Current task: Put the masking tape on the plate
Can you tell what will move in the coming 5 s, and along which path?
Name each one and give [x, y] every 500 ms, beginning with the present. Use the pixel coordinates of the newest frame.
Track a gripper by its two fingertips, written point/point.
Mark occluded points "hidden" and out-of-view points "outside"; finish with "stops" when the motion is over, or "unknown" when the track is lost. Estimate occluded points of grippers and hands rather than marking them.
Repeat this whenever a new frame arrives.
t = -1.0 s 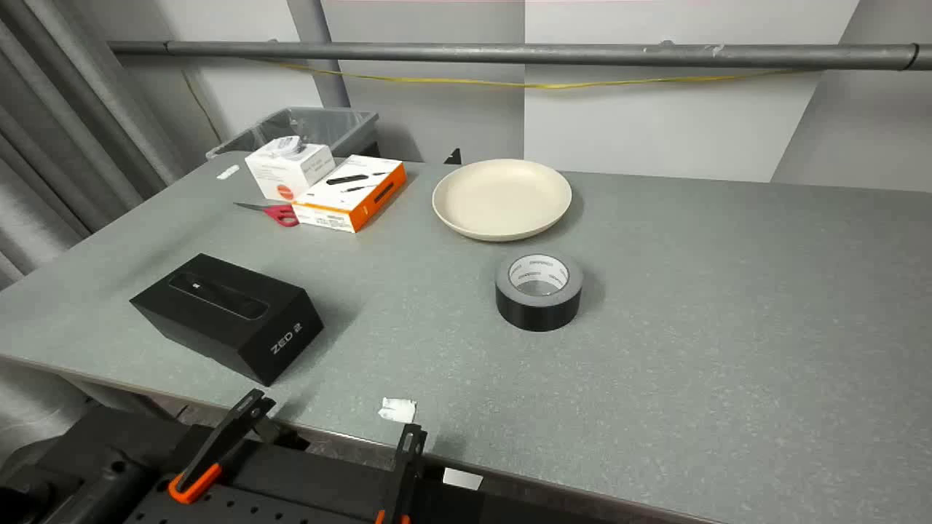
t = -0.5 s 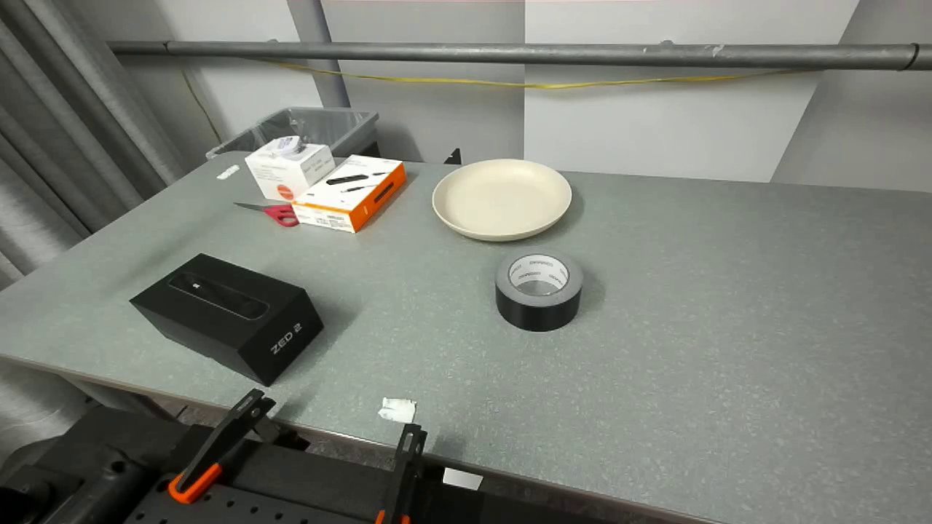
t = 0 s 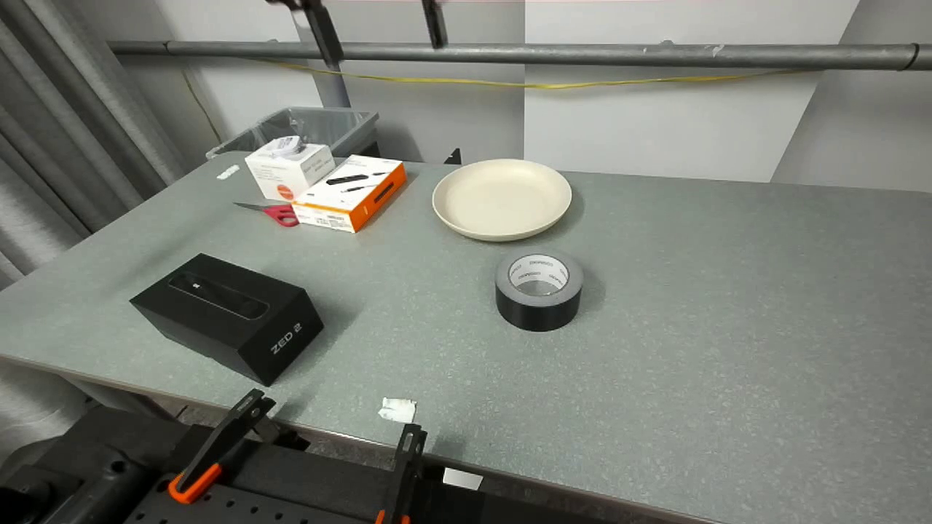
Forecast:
black tape roll: [539, 290] [539, 290] [539, 290] [539, 290] [539, 290] [540, 286] [540, 252] [528, 201] [511, 187] [498, 175] [501, 174]
robot gripper: [336, 68]/[440, 47] [425, 183]/[516, 178] [434, 201]/[520, 198] [452, 256]/[522, 261] [473, 277]/[528, 284] [489, 278]/[519, 283] [497, 245]/[516, 249] [487, 195]/[506, 199] [471, 182]/[489, 186] [461, 171]/[478, 175] [468, 170]/[484, 174]

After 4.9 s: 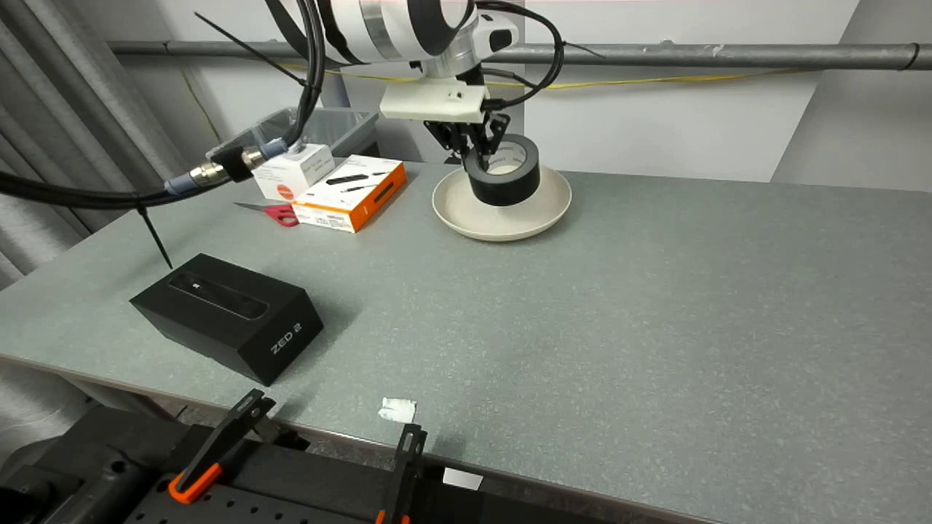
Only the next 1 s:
black tape roll: [502, 170] [498, 185] [500, 190]

